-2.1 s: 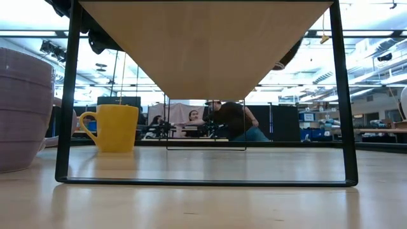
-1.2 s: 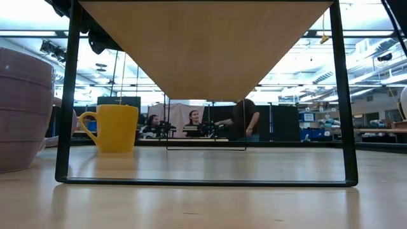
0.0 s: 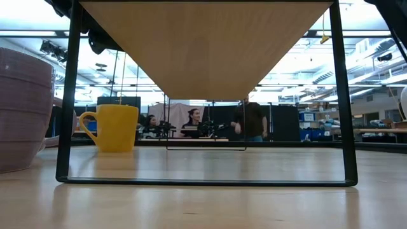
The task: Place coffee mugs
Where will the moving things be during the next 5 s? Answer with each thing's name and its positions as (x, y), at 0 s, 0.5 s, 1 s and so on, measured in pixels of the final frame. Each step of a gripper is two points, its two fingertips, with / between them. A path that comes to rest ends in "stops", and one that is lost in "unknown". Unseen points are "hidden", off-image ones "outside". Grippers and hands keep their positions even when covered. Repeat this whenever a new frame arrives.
left gripper: (132, 48)/(137, 45) (132, 48)/(137, 45) (132, 48)/(137, 45) (132, 48)/(137, 45) (132, 48)/(137, 45) (132, 48)/(137, 45) (132, 48)/(137, 45) (131, 47)/(136, 44) (127, 51)/(134, 47) (110, 75)/(118, 72) (105, 93)/(113, 90)

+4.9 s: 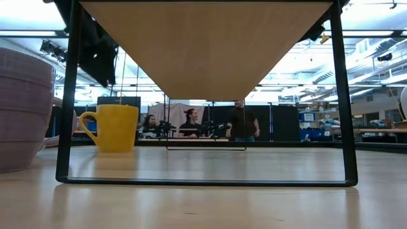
yellow mug: (114, 128) (114, 128) (114, 128) (112, 127) (110, 108) (119, 59) (113, 36) hidden hidden hidden hidden
left gripper: (105, 88)/(114, 85) (103, 113)/(110, 111) (102, 123)/(107, 121) (104, 122)/(107, 120) (103, 100)/(105, 99) (114, 49)/(117, 48) (106, 27)/(109, 25) outside outside outside outside

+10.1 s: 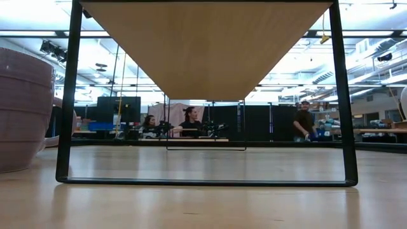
right gripper: outside outside outside outside outside outside (396, 37)/(406, 32) (401, 48)/(406, 44) (400, 60)/(406, 57) (398, 70)/(406, 66) (400, 76)/(406, 73)

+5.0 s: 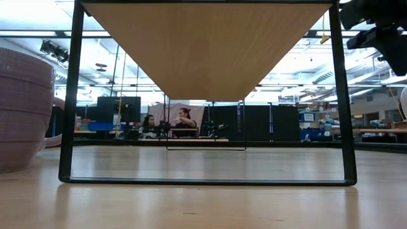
teal mug with white handle: (406, 108) (406, 108) (405, 111) (404, 114) (400, 118) (394, 118) (393, 118) (390, 118) stops
right gripper: (400, 76)/(406, 73) (401, 87)/(406, 84) (396, 91)/(405, 87) (391, 94)/(404, 90) (371, 98)/(382, 91) (356, 100)/(371, 92) (351, 95)/(369, 89) (345, 82)/(363, 82) (355, 52)/(368, 50) (387, 64)/(394, 60) (402, 83)/(406, 81)

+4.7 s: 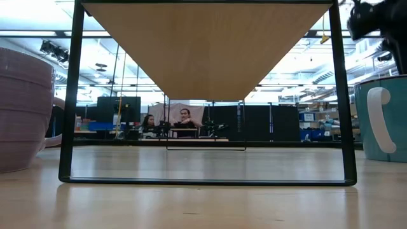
teal mug with white handle: (390, 118) (388, 118) (388, 118) (388, 118) (394, 118) (399, 117) (390, 115) (363, 62) (318, 30) (285, 18) hidden
left gripper: outside outside outside outside outside (99, 30)/(103, 27) (83, 66)/(86, 64) (90, 61)/(94, 58) (94, 59)/(98, 56) stops
right gripper: (402, 79)/(406, 76) (403, 87)/(406, 84) (405, 65)/(406, 62) (406, 73)/(406, 70) (404, 82)/(406, 81) (402, 90)/(406, 89) (390, 91)/(394, 90) (367, 39)/(371, 37) outside outside outside

